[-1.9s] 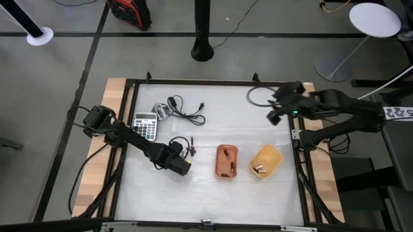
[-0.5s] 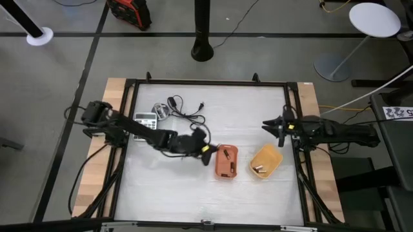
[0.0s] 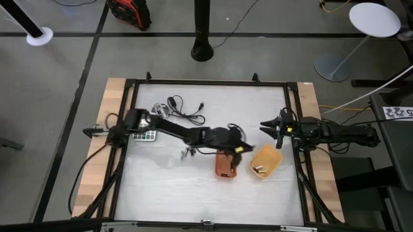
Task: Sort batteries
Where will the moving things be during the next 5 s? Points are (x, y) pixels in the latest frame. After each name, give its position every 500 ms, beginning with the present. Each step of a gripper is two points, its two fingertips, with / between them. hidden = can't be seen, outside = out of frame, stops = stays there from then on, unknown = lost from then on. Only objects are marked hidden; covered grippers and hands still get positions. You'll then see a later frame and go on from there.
robot's left gripper: (252, 148)/(252, 149) (262, 156)/(262, 157) (263, 158)/(263, 160) (263, 161)/(263, 163) (261, 156)/(261, 161) (218, 141)/(219, 146) (191, 139)/(194, 142) (191, 138)/(195, 141) (190, 138)/(194, 141) (196, 140)/(196, 140) (197, 141)/(197, 141)

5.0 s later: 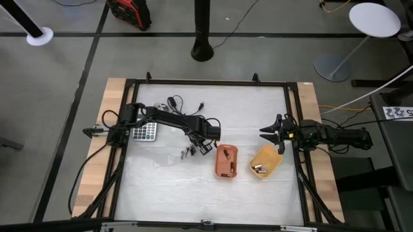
black and copper battery: hidden hidden hidden (203, 162) (207, 173) (213, 191) hidden hidden hidden hidden hidden
robot's left gripper: (197, 141)/(197, 141) (196, 139)/(198, 141) (199, 139)/(200, 140) (203, 143)/(203, 143) (198, 154)/(199, 157) (199, 166)/(200, 170) (220, 205)/(218, 210) (218, 215)/(216, 218) (218, 212)/(217, 213) (225, 216)/(224, 218) (235, 217)/(233, 223)

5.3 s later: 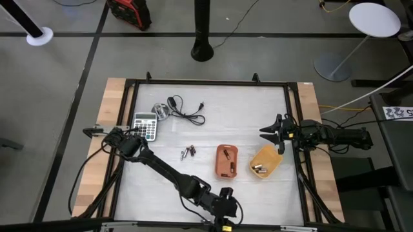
robot's left gripper: (235, 217)/(234, 223) (230, 214)/(228, 220) (225, 211)/(223, 217) (192, 166)/(192, 171) (190, 134)/(191, 140) (189, 115)/(190, 121) (184, 113)/(185, 118) (174, 127)/(175, 131) (178, 136)/(179, 140) (183, 140)/(184, 144) (183, 140)/(184, 144)
robot's right gripper: (260, 135)/(260, 131) (260, 135)/(260, 131) (260, 135)/(260, 131) (262, 131)/(262, 127) (274, 134)/(271, 129) (259, 137)/(257, 132) (238, 171)/(235, 166) (224, 191)/(223, 186) (224, 214)/(223, 208) (226, 224)/(224, 218) (223, 225)/(222, 219)

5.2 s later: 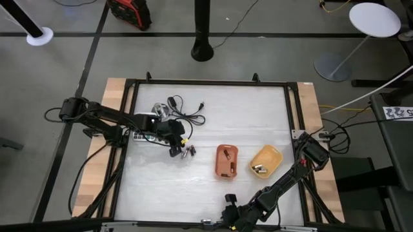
black and copper battery: (221, 222) (221, 222) (219, 222) (217, 218) (216, 213) (219, 193) hidden hidden hidden hidden hidden
robot's left gripper: (183, 140)/(184, 144) (183, 140)/(184, 144) (183, 140)/(184, 144) (183, 140)/(184, 144) (183, 140)/(184, 144) (183, 140)/(184, 144) (182, 143)/(184, 147) (182, 147)/(183, 151) (182, 152)/(183, 157) (181, 156)/(183, 159) (181, 157)/(183, 160)
robot's right gripper: (222, 226)/(221, 220) (222, 226)/(221, 220) (221, 223)/(220, 217) (219, 213)/(219, 212) (218, 212)/(218, 212) (222, 193)/(222, 193) (227, 167)/(227, 166) (227, 160)/(227, 159) (226, 163)/(227, 156) (227, 164)/(228, 158) (228, 168)/(229, 162)

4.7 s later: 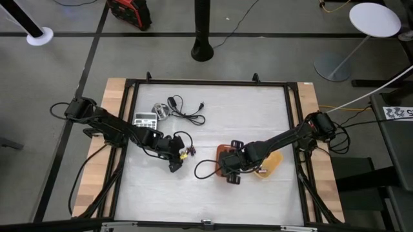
dark copper-tipped battery: (192, 151) (192, 151) (192, 152) hidden hidden hidden hidden hidden hidden (244, 156) (267, 164)
robot's left gripper: (181, 157)/(182, 161) (180, 158)/(183, 161) (184, 158)/(187, 161) (181, 159)/(183, 163) (182, 157)/(186, 160) (180, 155)/(183, 158) (178, 155)/(181, 157) (182, 158)/(183, 159) (202, 163)/(202, 163) (241, 158)/(241, 158) (265, 165)/(265, 166)
robot's right gripper: (227, 167)/(228, 160) (231, 167)/(232, 161) (236, 163)/(236, 156) (239, 154)/(240, 146) (243, 149)/(243, 142) (251, 143)/(252, 136) (259, 150)/(260, 142) (267, 149)/(267, 141) (271, 137)/(273, 129) stops

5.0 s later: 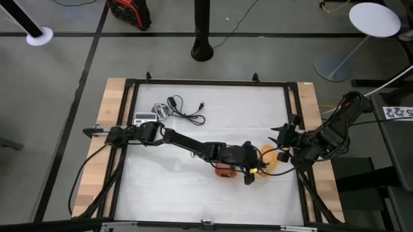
robot's left gripper: (265, 165)/(265, 166) (264, 160)/(265, 166) (235, 152)/(236, 160) (183, 153)/(185, 159) (178, 157)/(182, 162) (189, 168)/(194, 171) (191, 156)/(196, 157) (190, 152)/(196, 154) (188, 154)/(193, 155) (183, 155)/(188, 156) (185, 156)/(187, 157)
robot's right gripper: (269, 137)/(271, 130) (268, 139)/(270, 132) (262, 145)/(264, 138) (253, 150)/(255, 142) (244, 143)/(246, 136) stops

